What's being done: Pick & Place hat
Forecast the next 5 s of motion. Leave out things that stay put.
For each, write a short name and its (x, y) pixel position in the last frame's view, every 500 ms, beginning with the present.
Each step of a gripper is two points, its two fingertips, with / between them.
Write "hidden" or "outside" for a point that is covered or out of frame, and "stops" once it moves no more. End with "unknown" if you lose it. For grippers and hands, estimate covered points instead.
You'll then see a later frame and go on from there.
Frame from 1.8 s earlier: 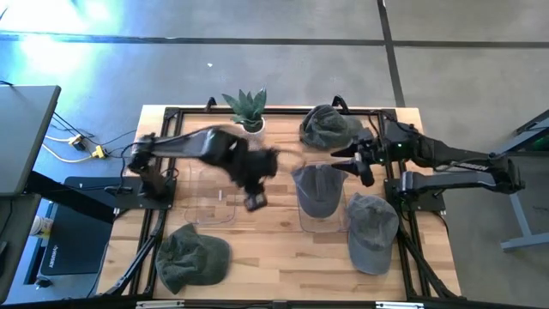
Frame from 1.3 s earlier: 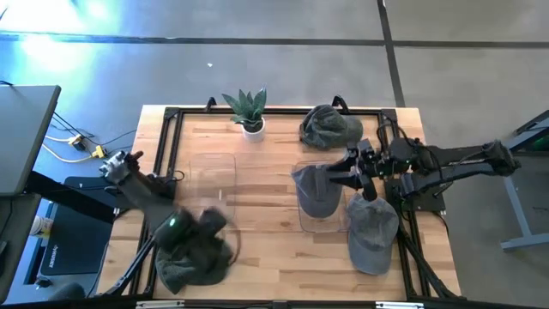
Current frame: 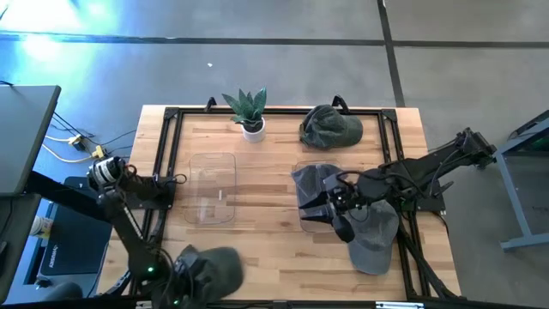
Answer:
dark green baseball cap: (206, 273) (204, 277) (215, 275) (240, 270) (265, 249) (275, 254) (281, 261) (283, 262) (289, 253) (308, 225) (311, 235)
robot's left gripper: (198, 292)/(204, 295) (180, 297)/(193, 304) (205, 289)/(205, 290) (227, 266)/(227, 266) (255, 246)/(255, 246) (269, 246)/(269, 246) (273, 255)/(273, 255) (274, 253)/(274, 253) (272, 246)/(272, 247) (261, 216)/(263, 227) (278, 199)/(282, 211)
robot's right gripper: (303, 218)/(301, 209) (305, 219)/(303, 209) (305, 221)/(303, 212) (309, 217)/(306, 208) (307, 222)/(302, 208) (297, 240)/(289, 222) (308, 226)/(298, 208) (294, 249)/(286, 236) (304, 230)/(304, 230) (319, 227)/(319, 227) (321, 230)/(321, 230)

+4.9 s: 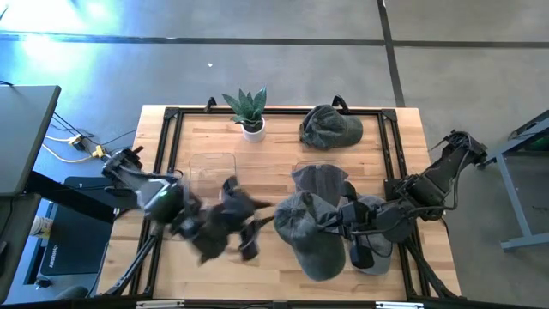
dark green baseball cap: (311, 234) (313, 237) (313, 235) (314, 232) (314, 228) (315, 225) (316, 237) (316, 269) (336, 268) (338, 270) (329, 272)
robot's left gripper: (272, 204)/(276, 215) (289, 195)/(294, 219) (314, 240)/(312, 264) (313, 248)/(313, 250) (314, 228)/(314, 229) (315, 224)/(315, 224) (312, 212)/(312, 212) (304, 230)/(303, 233) (324, 234)/(307, 256) (317, 262)/(297, 275) (299, 272)/(282, 279)
robot's right gripper: (321, 230)/(321, 230) (322, 232)/(322, 232) (329, 237)/(328, 236) (347, 262)/(346, 261) (357, 264)/(352, 253) (344, 227)/(342, 205) (322, 241)/(321, 225) (338, 267)/(337, 267) (352, 267)/(352, 267) (357, 265)/(357, 265) (365, 267)/(364, 267)

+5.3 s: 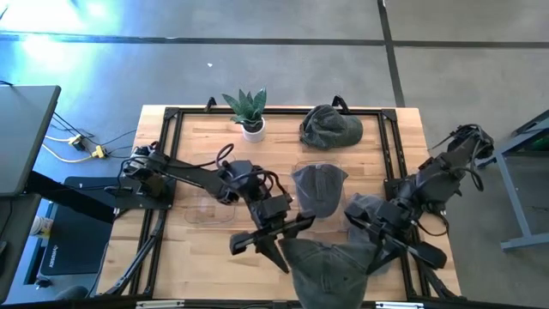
dark green baseball cap: (329, 273) (326, 275) (320, 269) (315, 264) (328, 267) (328, 265) (330, 260) (331, 251) (333, 253) stops
robot's left gripper: (298, 272)/(288, 276) (293, 273)/(293, 273) (311, 255)/(311, 255) (311, 255)/(311, 255) (305, 257)/(305, 257) (307, 249)/(300, 253) (304, 259)/(282, 267) (321, 230)/(305, 238) (340, 221)/(329, 231) (338, 233)/(328, 241) (334, 246)/(322, 254)
robot's right gripper: (371, 274)/(371, 274) (370, 271)/(362, 265) (342, 264)/(328, 246) (352, 279)/(334, 265) (373, 279)/(362, 274) (370, 269)/(369, 268) (369, 261)/(369, 261) (360, 258)/(359, 257) (354, 254)/(354, 254) (352, 254)/(352, 254) (347, 251)/(347, 251)

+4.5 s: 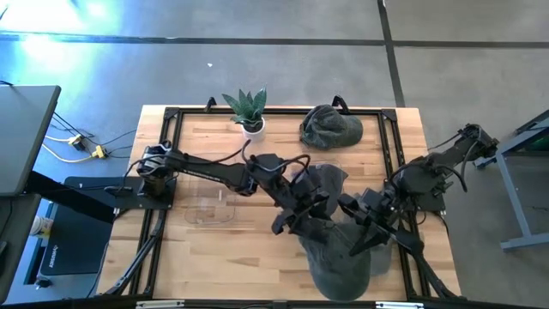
dark green baseball cap: (336, 258) (335, 256) (333, 254) (317, 250) (276, 211) (238, 182) (213, 168) (212, 174) (213, 179) stops
robot's left gripper: (338, 233)/(328, 241) (334, 246)/(322, 254) (333, 246)/(330, 248) (313, 249)/(313, 249) (290, 209)/(290, 210) (250, 188)/(250, 188) (214, 165)/(214, 165) (215, 171)/(215, 171) (220, 177)/(220, 177) (221, 181)/(221, 181) (222, 176)/(221, 178)
robot's right gripper: (352, 254)/(352, 254) (347, 251)/(347, 251) (347, 251)/(346, 250) (371, 250)/(358, 240) (391, 210)/(380, 198) (387, 189)/(379, 176) (360, 166)/(359, 154) (336, 168)/(337, 157) (329, 161)/(330, 151) stops

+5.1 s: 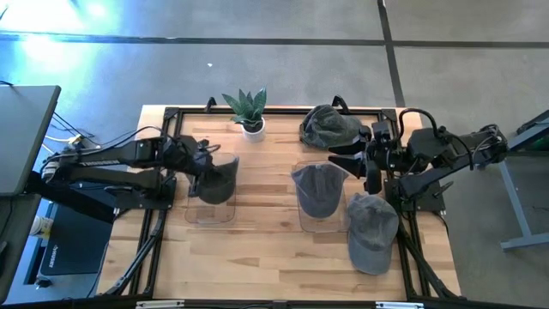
dark green baseball cap: (215, 181) (213, 181) (212, 180) (212, 180) (212, 180) (212, 180) (219, 179) (226, 179) (231, 179) stops
clear plastic tray: (211, 188) (211, 188) (211, 188) (211, 188) (211, 188) (211, 188) (216, 188) (221, 187) (225, 186) stops
robot's left gripper: (222, 174)/(221, 177) (220, 165)/(219, 171) (216, 172)/(215, 173) (214, 155)/(213, 160) (182, 168)/(183, 172) (175, 182)/(176, 183) (194, 166)/(194, 166) (199, 164)/(199, 165) (207, 158)/(207, 159) (190, 178)/(192, 179) (187, 186)/(197, 189)
robot's right gripper: (328, 159)/(328, 151) (321, 172)/(321, 164) (316, 178)/(316, 170) (316, 179)/(316, 171) (317, 181)/(316, 170) (315, 176)/(314, 166) (315, 175)/(313, 165) (315, 175)/(313, 165) (315, 175)/(313, 165) (315, 175)/(313, 166) (321, 185)/(318, 175)

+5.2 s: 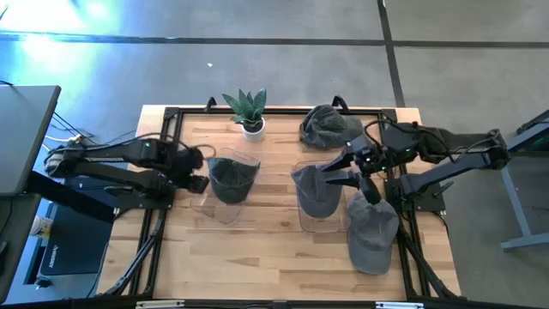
dark green baseball cap: (232, 179) (232, 179) (227, 175) (214, 178) stops
clear plastic tray: (226, 185) (226, 185) (222, 184) (212, 185) stops
robot's left gripper: (191, 188)/(200, 191) (197, 194)/(203, 196) (198, 197)/(198, 197) (189, 205)/(189, 205) (182, 205)/(188, 205) (178, 201)/(190, 202) (214, 171)/(218, 176) (258, 201)/(259, 212) (263, 207)/(264, 218) (263, 208)/(264, 219) (278, 195)/(275, 209)
robot's right gripper: (326, 182)/(324, 172) (343, 172)/(340, 162) (345, 174)/(342, 164) (346, 177)/(342, 167) (346, 177)/(342, 167) (347, 175)/(345, 166) (380, 208)/(380, 199) (377, 206)/(381, 192) (379, 215)/(379, 201) (378, 217)/(378, 215) (390, 233)/(389, 231)

